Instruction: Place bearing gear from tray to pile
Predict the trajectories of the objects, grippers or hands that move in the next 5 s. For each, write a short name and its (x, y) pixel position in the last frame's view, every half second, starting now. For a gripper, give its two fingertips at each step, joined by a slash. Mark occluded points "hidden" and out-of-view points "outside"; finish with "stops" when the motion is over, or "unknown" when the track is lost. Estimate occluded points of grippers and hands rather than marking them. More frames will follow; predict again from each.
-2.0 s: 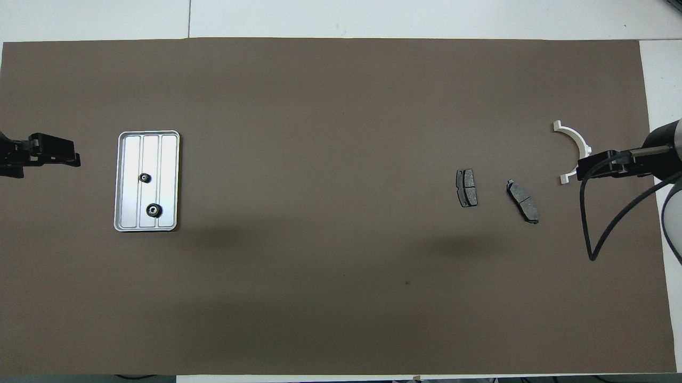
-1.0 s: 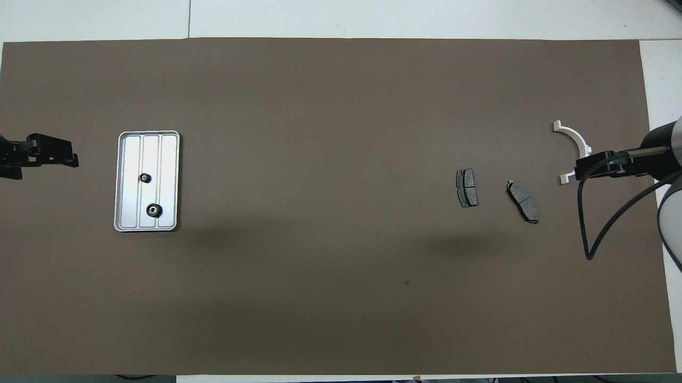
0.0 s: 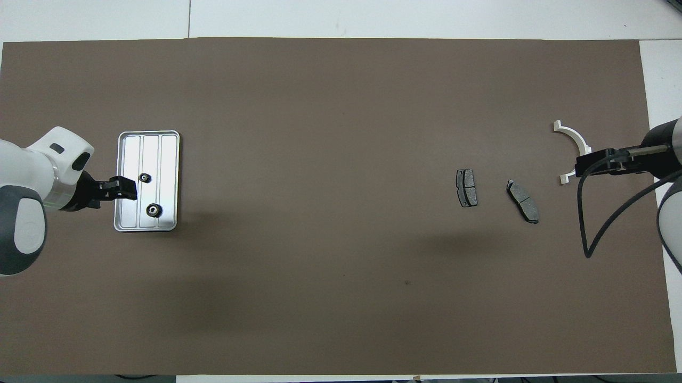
large black bearing gear: (153, 211) (153, 211) (153, 211) (153, 211) (153, 211) (158, 206) (186, 176) hidden hidden hidden hidden
robot's left gripper: (132, 194)/(97, 202) (150, 207)/(122, 214) (166, 206)/(141, 213) (165, 206)/(140, 213) (165, 205)/(142, 212) (160, 206)/(147, 210) (183, 174)/(169, 181) (266, 161)/(254, 170) (302, 165)/(291, 173) (304, 174)/(294, 182) (306, 174)/(292, 185)
robot's right gripper: (636, 166)/(580, 170) (620, 158)/(567, 160) (574, 128)/(530, 130) (561, 123)/(518, 126) (562, 120)/(519, 123) (566, 115)/(523, 119) (566, 115)/(523, 119) (566, 114)/(523, 118) (568, 113)/(525, 117) (552, 113)/(509, 118) (496, 115)/(452, 120)

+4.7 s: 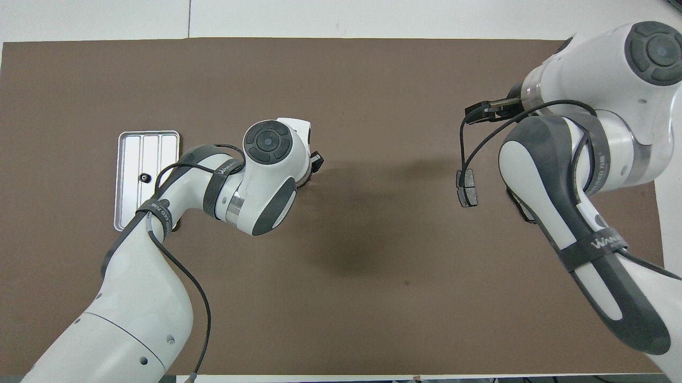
robot's left gripper: (305, 175)/(294, 183) (307, 168)/(284, 186) (263, 155)/(230, 178) (182, 156)/(145, 172) (148, 166)/(120, 174) (147, 170)/(125, 177) (149, 170)/(126, 177) (151, 172)/(129, 179) stops
robot's right gripper: (517, 113)/(474, 118) (490, 116)/(446, 122) (484, 130)/(441, 139) (410, 146)/(364, 153) (349, 169)/(307, 176) (326, 179)/(286, 185) (322, 175)/(283, 181) (320, 177)/(282, 183) (313, 180)/(276, 186) (318, 180)/(282, 185) (315, 180)/(287, 184)

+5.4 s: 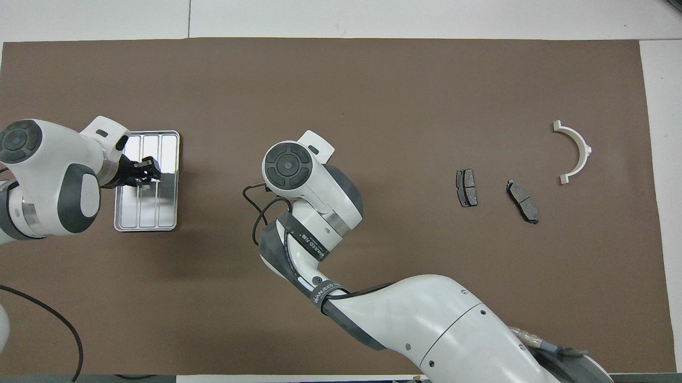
small black bearing gear: (145, 178) (145, 178) (147, 176) (169, 166) (236, 156) hidden hidden hidden hidden (297, 177) (297, 177)
robot's left gripper: (154, 173)/(132, 180) (153, 172)/(133, 179) (148, 173)/(139, 176) (166, 161)/(157, 165) (240, 153)/(232, 159) (299, 158)/(291, 165) (296, 169)/(289, 175) (299, 171)/(290, 178) (292, 151)/(264, 176) (198, 135)/(159, 163) (95, 166)/(42, 189)
robot's right gripper: (306, 182)/(292, 184) (321, 162)/(306, 164) (412, 108)/(396, 110) (509, 103)/(493, 107) (541, 115)/(526, 119) (542, 135)/(528, 139) (551, 140)/(537, 144) (545, 145)/(532, 149) (541, 148)/(529, 152) (545, 147)/(523, 154) (528, 127)/(491, 136)

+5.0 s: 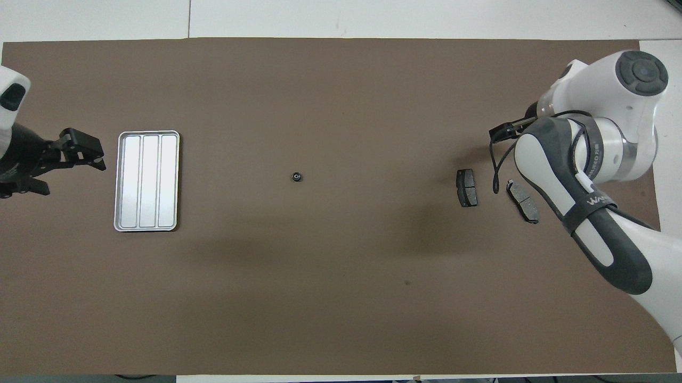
robot's left gripper: (98, 164)/(45, 187) (61, 184)/(4, 199) (56, 174)/outside (63, 171)/(8, 182) (52, 168)/outside (61, 166)/(4, 177) (61, 164)/(4, 174) (60, 163)/(3, 173) (64, 164)/(7, 174) stops
robot's right gripper: (530, 128)/(493, 137) (441, 129)/(396, 133) (349, 163)/(306, 168) (330, 167)/(290, 172) (314, 167)/(276, 172) (311, 171)/(275, 176) (303, 173)/(276, 177) (297, 172)/(287, 173) (358, 125)/(348, 126) (495, 91)/(484, 94) (518, 120)/(509, 124)

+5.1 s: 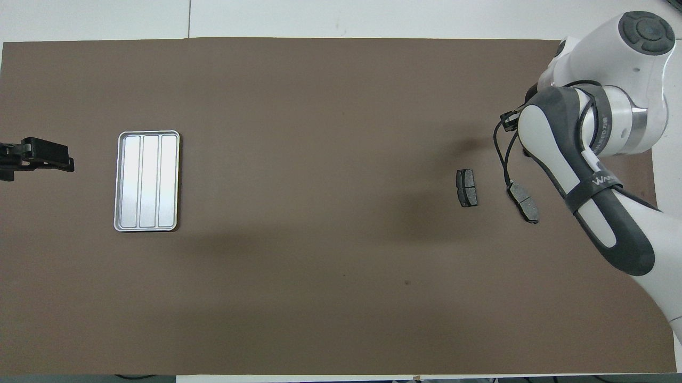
robot's right gripper: (515, 122)/(506, 126) (503, 143)/(494, 147) (501, 151)/(493, 154) (499, 156)/(491, 159) (499, 155)/(489, 159) (516, 144)/(483, 156) (537, 124)/(500, 136) (579, 134)/(533, 144) (610, 157)/(558, 164) (622, 156)/(566, 161) (631, 146)/(574, 149)

